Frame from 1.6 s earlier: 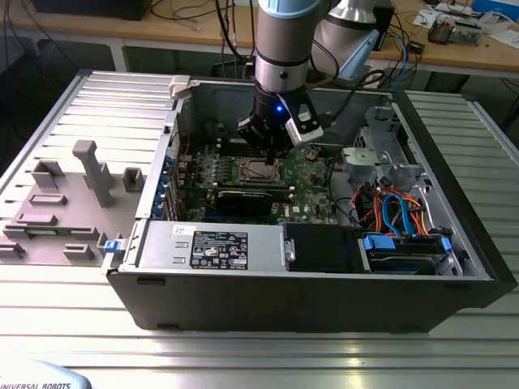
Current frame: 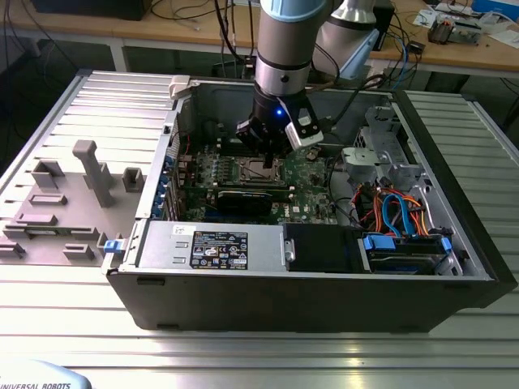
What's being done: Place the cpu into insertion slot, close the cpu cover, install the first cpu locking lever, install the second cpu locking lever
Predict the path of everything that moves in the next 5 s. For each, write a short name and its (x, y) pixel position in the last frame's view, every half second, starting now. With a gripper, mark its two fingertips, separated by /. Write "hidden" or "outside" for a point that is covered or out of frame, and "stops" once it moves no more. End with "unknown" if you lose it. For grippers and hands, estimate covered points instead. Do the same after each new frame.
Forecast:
gripper: (268, 167)/(268, 167) (268, 169)/(268, 169) (268, 169)/(268, 169) (268, 169)/(268, 169) (268, 170)/(268, 170) (268, 170)/(268, 170) (267, 170)/(267, 170) (267, 171)/(267, 171) (265, 172)/(265, 172) (261, 173)/(261, 173) (255, 175)/(255, 175)

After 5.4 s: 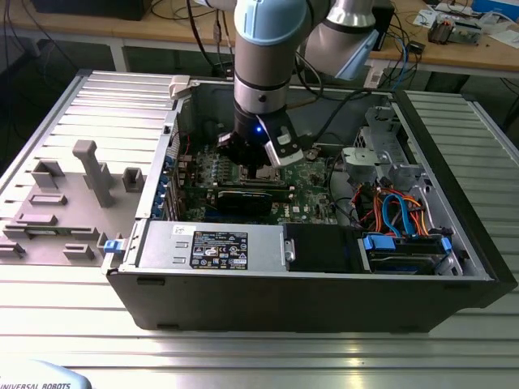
gripper: (252, 177)/(252, 177) (248, 178)/(248, 178) (245, 179)/(245, 179) (245, 180)/(244, 180) (245, 180)/(244, 180) (245, 180)/(244, 180) (244, 181)/(244, 181) stops

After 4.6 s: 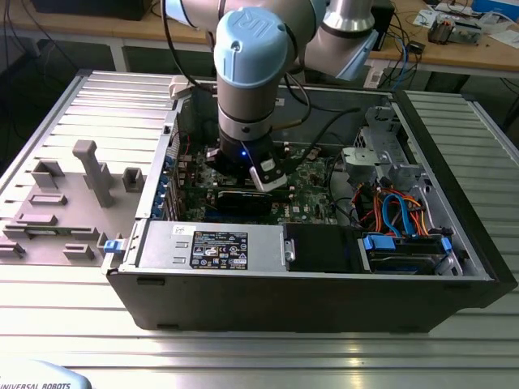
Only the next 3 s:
gripper: (241, 184)/(241, 184) (241, 184)/(241, 184) (239, 183)/(238, 183) (237, 183)/(237, 183) (236, 181)/(236, 181) (236, 178)/(236, 178) (236, 173)/(236, 173)

